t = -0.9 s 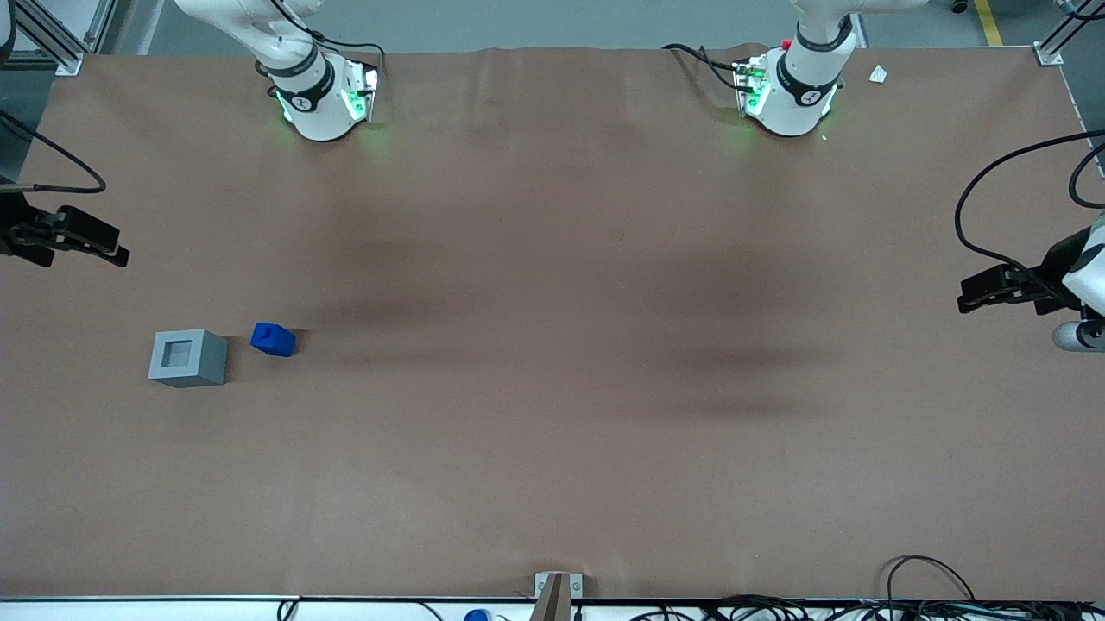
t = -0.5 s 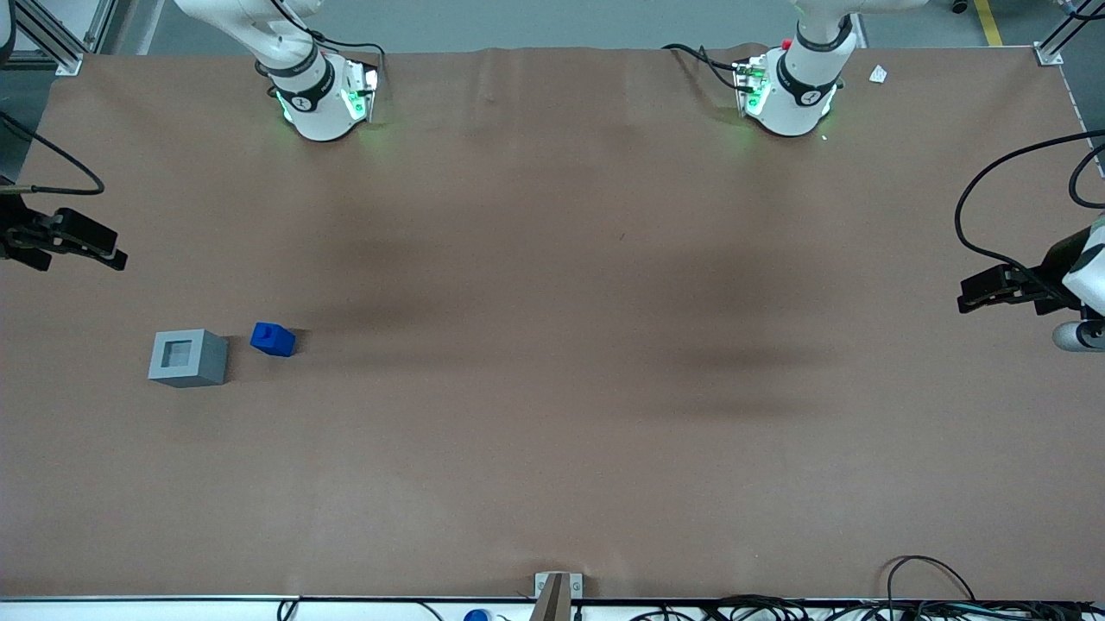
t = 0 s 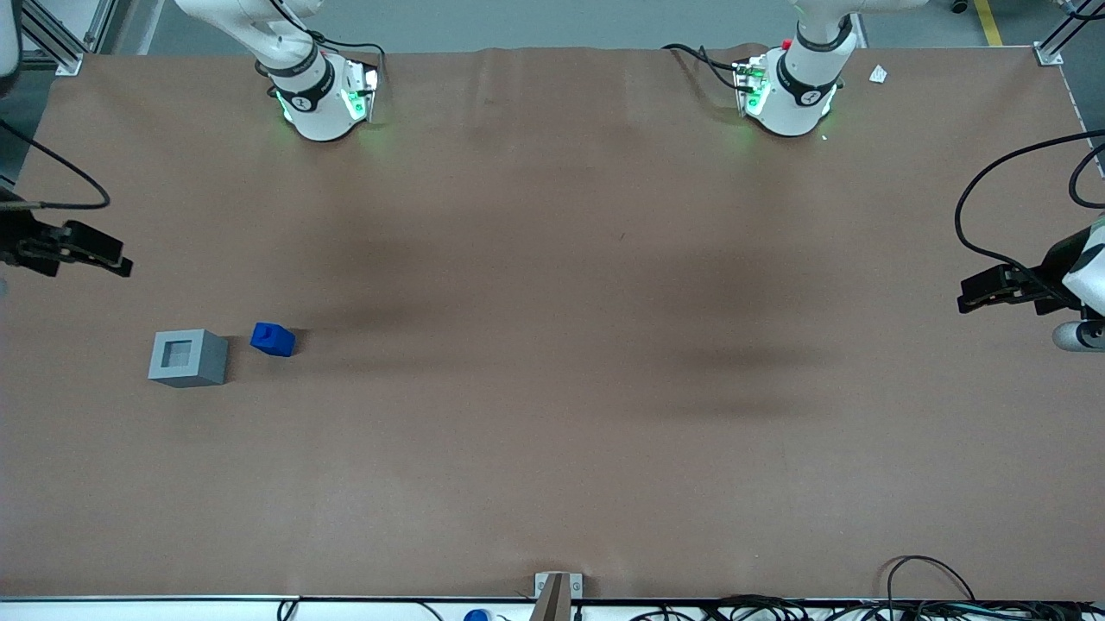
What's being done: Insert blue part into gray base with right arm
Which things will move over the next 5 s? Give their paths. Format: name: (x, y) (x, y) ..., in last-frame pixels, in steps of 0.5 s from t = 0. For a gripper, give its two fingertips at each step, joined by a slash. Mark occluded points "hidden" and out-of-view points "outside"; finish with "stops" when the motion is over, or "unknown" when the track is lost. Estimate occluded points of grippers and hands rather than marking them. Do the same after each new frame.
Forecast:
blue block: (273, 340) (273, 340) (273, 340) (273, 340) (273, 340) (273, 340) (268, 340) (257, 341) (245, 341) (195, 340) (172, 340)
left gripper: (123, 245)/(131, 271) (181, 282)/(186, 301) (232, 305)/(234, 323) (262, 317)/(263, 333) (274, 323)/(274, 337) (280, 326)/(279, 339) (278, 328)/(276, 340) (264, 329)/(264, 341) (251, 329)/(251, 341) (197, 326)/(199, 338) (174, 323)/(177, 337)

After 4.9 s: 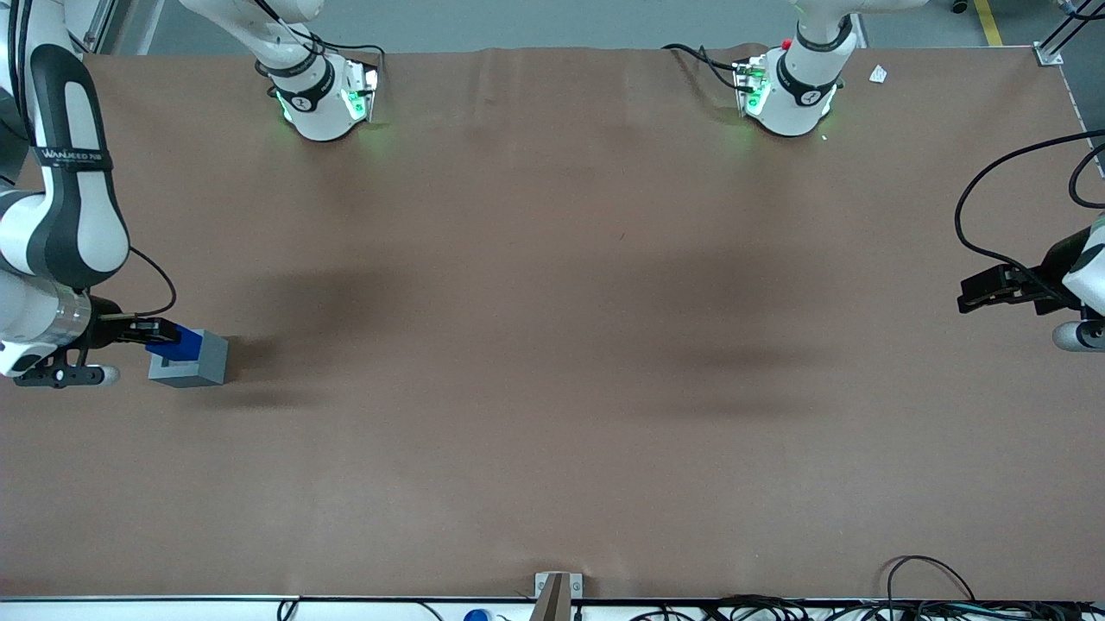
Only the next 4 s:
blue block: (174, 343) (162, 325) (163, 335) (164, 344) stops
left gripper: (176, 326)/(180, 340) (164, 313)/(168, 325) (165, 323)/(168, 335) (167, 332)/(169, 344) (155, 328)/(158, 341) (133, 314)/(139, 328) (111, 299)/(120, 316) (109, 251)/(118, 273) (117, 195)/(126, 224)

